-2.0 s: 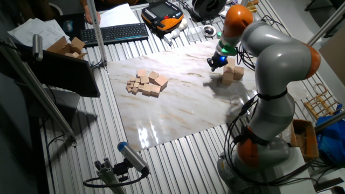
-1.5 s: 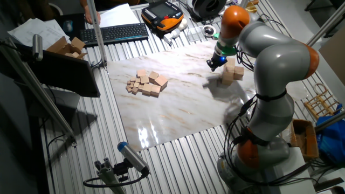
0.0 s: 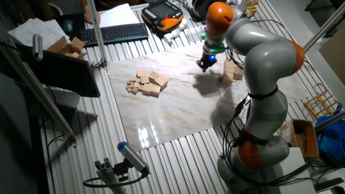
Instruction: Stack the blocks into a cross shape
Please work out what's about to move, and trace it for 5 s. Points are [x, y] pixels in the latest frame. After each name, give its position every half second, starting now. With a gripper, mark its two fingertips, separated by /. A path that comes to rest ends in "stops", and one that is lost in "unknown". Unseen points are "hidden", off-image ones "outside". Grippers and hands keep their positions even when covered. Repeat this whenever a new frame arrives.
gripper: [203, 72]/[203, 72] [194, 73]/[194, 73] [192, 73]/[192, 73] [191, 75]/[191, 75] [191, 76]/[191, 76] [191, 76]/[191, 76] [185, 78]/[186, 78] [178, 80]/[179, 80] [181, 79]/[181, 79] [181, 79]/[181, 79] [173, 75]/[175, 75]

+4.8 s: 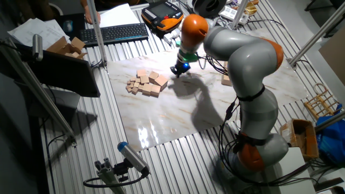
gripper: [178, 78]/[178, 77] [167, 73]/[171, 73] [156, 76]/[165, 73] [153, 78]/[162, 73] [155, 80]/[164, 74] stops

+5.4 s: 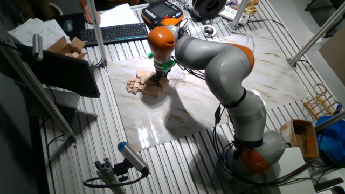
large wooden cube: [163, 82] [167, 78] [172, 75] [180, 74] [183, 75] [184, 75] [183, 74] [182, 74] stops
gripper: [157, 83]/[165, 77] [160, 81]/[167, 75] [168, 75]/[174, 70] [175, 74]/[183, 71] [178, 74]/[186, 72] [178, 73]/[187, 71] [178, 72]/[187, 72] [178, 71]/[187, 72] stops

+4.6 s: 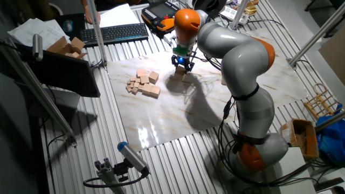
large wooden cube: [180, 73] [180, 74] [186, 73] [192, 72] [201, 72] [202, 71] [201, 71] [201, 71] [203, 70] [208, 69] [214, 68]
gripper: [177, 69]/[185, 73] [178, 69]/[185, 74] [183, 69]/[189, 74] [192, 68]/[197, 75] [201, 67]/[204, 74] [202, 66]/[204, 73] [202, 66]/[203, 73] [201, 66]/[203, 73] [202, 66]/[204, 73] [209, 64]/[211, 71] [215, 64]/[215, 71]

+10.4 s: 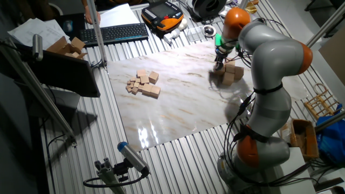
gripper: [214, 62]/[214, 69] [210, 64]/[210, 68] [212, 67]/[212, 67] [213, 67]/[213, 67] [211, 67]/[211, 67] [205, 65]/[205, 65] [200, 72]/[200, 72] [195, 74]/[195, 74] [197, 72]/[197, 72] [199, 73]/[199, 73] [200, 74]/[200, 74]

